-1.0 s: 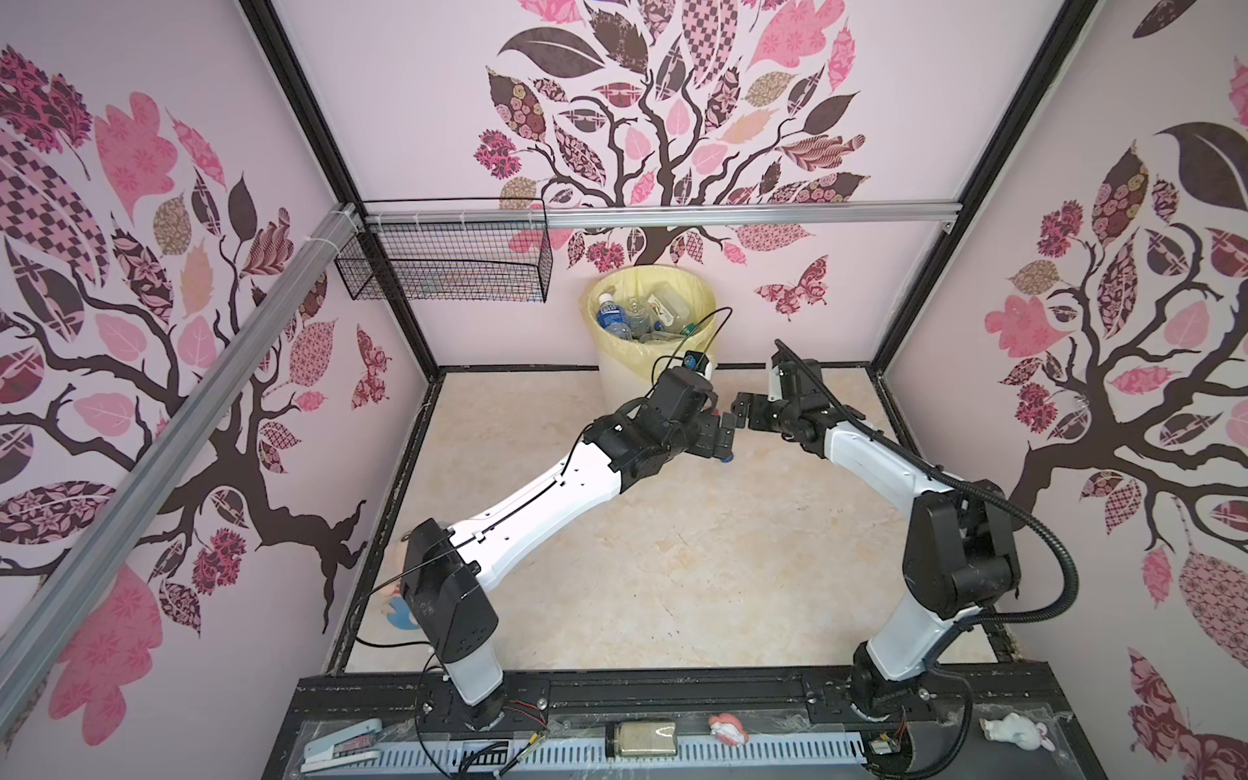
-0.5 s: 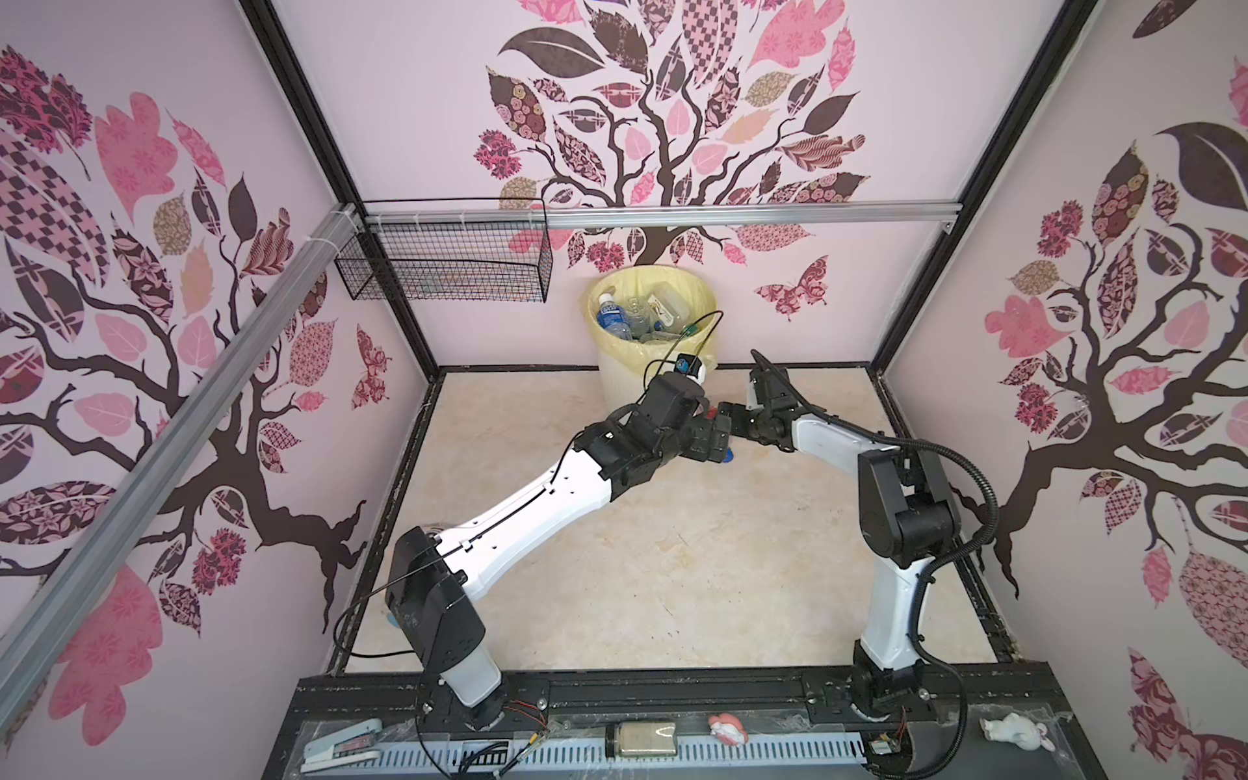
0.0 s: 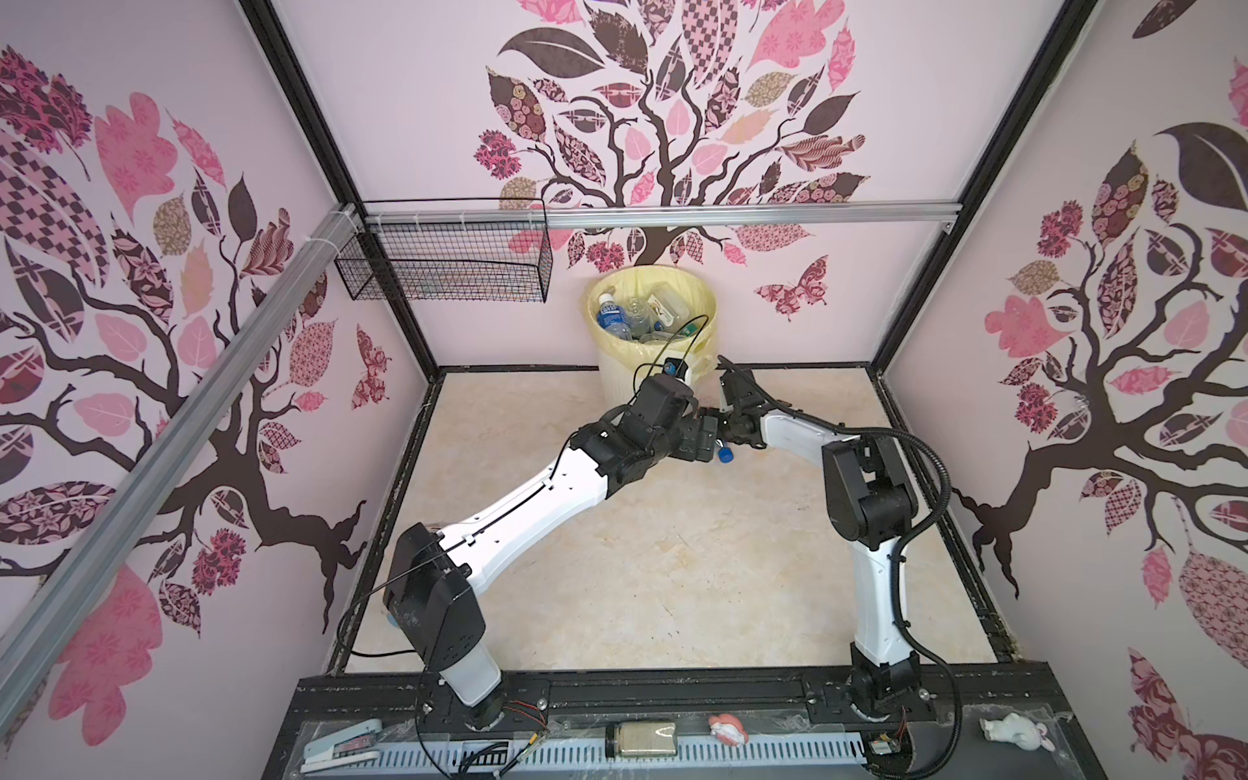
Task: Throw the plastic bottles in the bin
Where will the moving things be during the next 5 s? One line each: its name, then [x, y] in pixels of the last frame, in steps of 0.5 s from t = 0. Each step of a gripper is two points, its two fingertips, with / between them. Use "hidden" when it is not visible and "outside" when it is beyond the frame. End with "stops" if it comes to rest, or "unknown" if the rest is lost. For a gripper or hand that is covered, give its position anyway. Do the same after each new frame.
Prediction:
plastic bottle with red label and blue cap: [720, 427] [718, 427] [727, 429] [744, 356] [766, 245] [753, 190] hidden hidden hidden [618, 324] [618, 324]
robot's left gripper: [665, 419]/[715, 430] [661, 419]/[711, 428] [661, 414]/[712, 422] [664, 390]/[717, 398] [657, 311]/[717, 317] [634, 290]/[695, 291] [609, 301]/[668, 299] [608, 302]/[667, 299] [600, 317]/[658, 315] [486, 378]/[538, 368] [448, 482]/[494, 467]
robot's right gripper: [696, 425]/[729, 429] [703, 433]/[726, 435] [714, 437]/[737, 438] [727, 367]/[753, 368] [745, 237]/[774, 241] [734, 188]/[762, 194] [665, 270]/[703, 281] [672, 252]/[712, 263] [713, 263]/[755, 276] [786, 348]/[835, 361] [799, 465]/[848, 470]

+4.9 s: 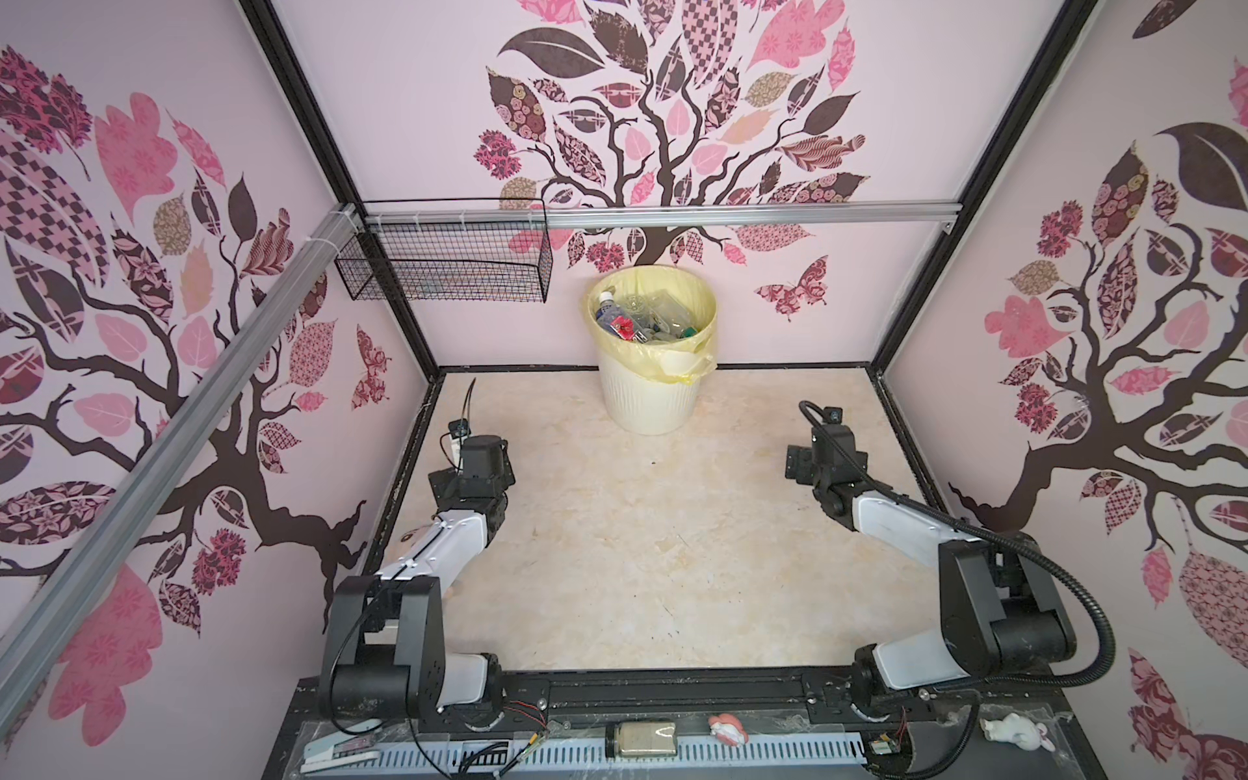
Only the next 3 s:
robot's right gripper: [797, 452]/[846, 457] [806, 456]/[855, 467] [810, 462]/[860, 474] [804, 480]/[854, 487] [805, 462]/[853, 471] stops

